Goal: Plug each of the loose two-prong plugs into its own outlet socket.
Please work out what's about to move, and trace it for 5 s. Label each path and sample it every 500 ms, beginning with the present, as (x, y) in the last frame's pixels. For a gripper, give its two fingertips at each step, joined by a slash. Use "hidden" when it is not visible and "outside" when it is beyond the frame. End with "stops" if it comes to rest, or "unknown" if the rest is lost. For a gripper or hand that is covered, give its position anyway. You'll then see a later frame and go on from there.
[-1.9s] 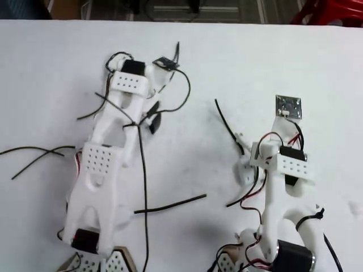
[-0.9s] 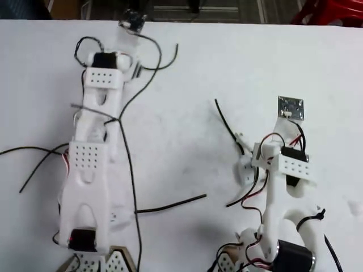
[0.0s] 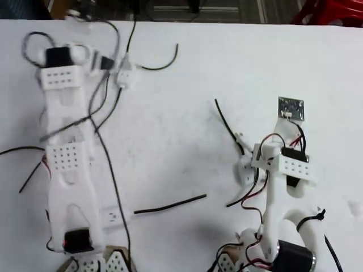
white outlet socket with black cord: (86, 139) (86, 139) (86, 139) (86, 139) (86, 139) (91, 138) (105, 135) (103, 135) hidden hidden hidden
left gripper: (95, 62)/(115, 65) (52, 78)/(71, 81) (38, 107)/(61, 117) (70, 141)/(85, 157) (77, 138)/(87, 155) (82, 137)/(90, 158) (92, 139)/(100, 162) (99, 137)/(106, 156) (113, 143)/(118, 159) (110, 139)/(114, 153) (114, 139)/(118, 154)

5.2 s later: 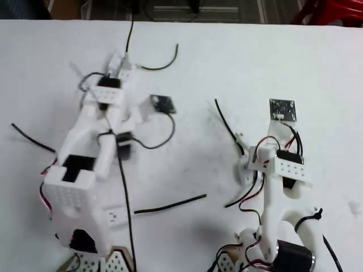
white outlet socket with black cord: (124, 143) (141, 142) (145, 140) stops
white two-prong plug with black cord: (244, 142) (244, 142) (244, 142) (244, 142) (244, 142) (244, 142) hidden hidden hidden hidden (120, 140)
white outlet socket with black cord: (247, 169) (247, 169) (247, 169) (247, 169) (247, 169) (247, 169) (247, 169) (244, 175) (243, 178) stops
left gripper: (123, 144)/(126, 159) (129, 137)/(140, 149) (125, 129)/(146, 139) (114, 133)/(138, 139) (98, 145)/(122, 147) (85, 154)/(109, 153) (85, 153)/(108, 152) (85, 152)/(108, 149) (80, 150)/(102, 144) (72, 148)/(93, 141) (72, 147)/(94, 137)
right gripper: (264, 157)/(275, 159) (265, 156)/(277, 158) (266, 156)/(278, 157) (259, 149)/(275, 151) (248, 139)/(268, 140) (237, 133)/(261, 133) (234, 140)/(253, 138) (227, 130)/(241, 128) (195, 127)/(208, 124) (150, 135)/(163, 129) (122, 137)/(136, 129)

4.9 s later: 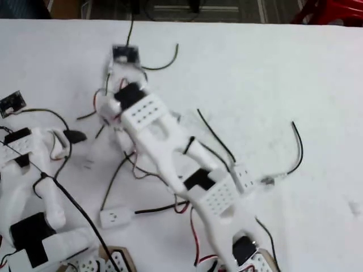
white two-prong plug with black cord: (120, 139) (121, 143) (121, 146) (121, 145) (121, 144) (121, 144) (118, 134) (121, 104) (125, 78) (135, 109) hidden
left gripper: (65, 147)/(86, 138) (99, 148)/(127, 136) (125, 148)/(158, 133) (120, 145)/(151, 127) (116, 143)/(146, 122) (115, 143)/(128, 135) (113, 136)/(124, 130) (115, 106)/(128, 103) (118, 80)/(133, 78) (131, 102)/(147, 103) (132, 104)/(148, 105)
right gripper: (113, 142)/(127, 134) (157, 118)/(174, 112) (192, 100)/(211, 96) (191, 103)/(209, 98) (190, 105)/(208, 100) (190, 105)/(208, 100) (191, 105)/(209, 100) (196, 105)/(215, 101) (202, 103)/(220, 101) (205, 81)/(224, 79) (161, 123)/(178, 112)

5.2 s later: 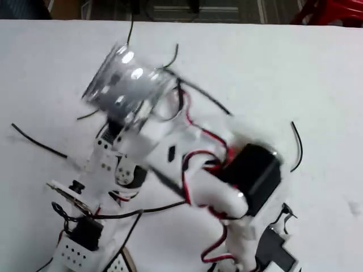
left gripper: (132, 104)/(148, 105) (132, 104)/(148, 105) (133, 103)/(147, 105) (130, 101)/(143, 102) (130, 102)/(142, 102) (140, 112)/(152, 115) (141, 122)/(153, 126) (139, 126)/(151, 129) (138, 129)/(150, 133) stops
right gripper: (142, 142)/(159, 128) (146, 127)/(163, 113) (179, 102)/(194, 94) (188, 110)/(203, 102) (200, 122)/(215, 115) (217, 150)/(232, 143) (222, 175)/(236, 168) (223, 178)/(238, 172) stops

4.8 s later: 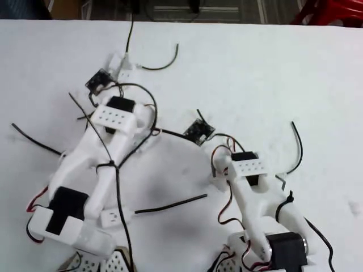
white outlet socket with black cord: (142, 139) (146, 139) (145, 139) (144, 139) (142, 139) (138, 141) (134, 142) (129, 144) (122, 145) (117, 149) (116, 153)
white two-prong plug with black cord: hidden hidden hidden hidden hidden hidden hidden (131, 135) (124, 140) (118, 147) (116, 155)
left gripper: (134, 129)/(146, 133) (141, 130)/(153, 134) (139, 130)/(151, 133) (138, 129)/(150, 133) (135, 130)/(147, 133) (131, 131)/(143, 134) (127, 133)/(140, 135) (124, 136)/(138, 141) (120, 142)/(141, 155) (115, 146)/(137, 164) (106, 143)/(121, 157)

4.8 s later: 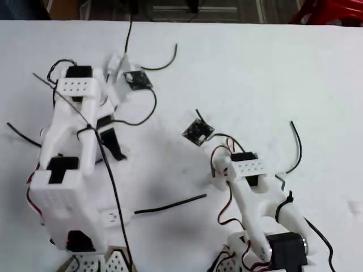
white outlet socket with black cord: (123, 76) (123, 76) (123, 76) (123, 76) (123, 76) (123, 76) (123, 76) (123, 76) (117, 67) (111, 57) (111, 56)
white two-prong plug with black cord: (125, 61) (125, 61) (125, 61) (125, 61) (125, 61) (125, 61) (125, 61) (125, 61) (117, 49) (108, 38) (104, 41)
white outlet socket with black cord: (119, 159) (112, 145) (103, 139) (101, 140) (98, 141) (98, 142) (105, 141) (99, 137) hidden hidden (91, 74)
white two-prong plug with black cord: (116, 155) hidden hidden hidden (91, 141) (91, 141) (115, 138) (114, 135) (111, 90) (108, 50) (104, 60)
white two-prong plug with black cord: (132, 66) (132, 66) (132, 66) (132, 66) (132, 66) (132, 66) (132, 66) (132, 66) (131, 60) (130, 54) (130, 54)
left gripper: (104, 146)/(121, 160) (108, 138)/(120, 151) (102, 124)/(114, 128) (88, 117)/(103, 122) (75, 111)/(92, 117) (73, 124)/(94, 131) (96, 130)/(114, 138) (97, 132)/(108, 142) (92, 97)/(103, 103) (87, 64)/(100, 66) (82, 74)/(95, 76)

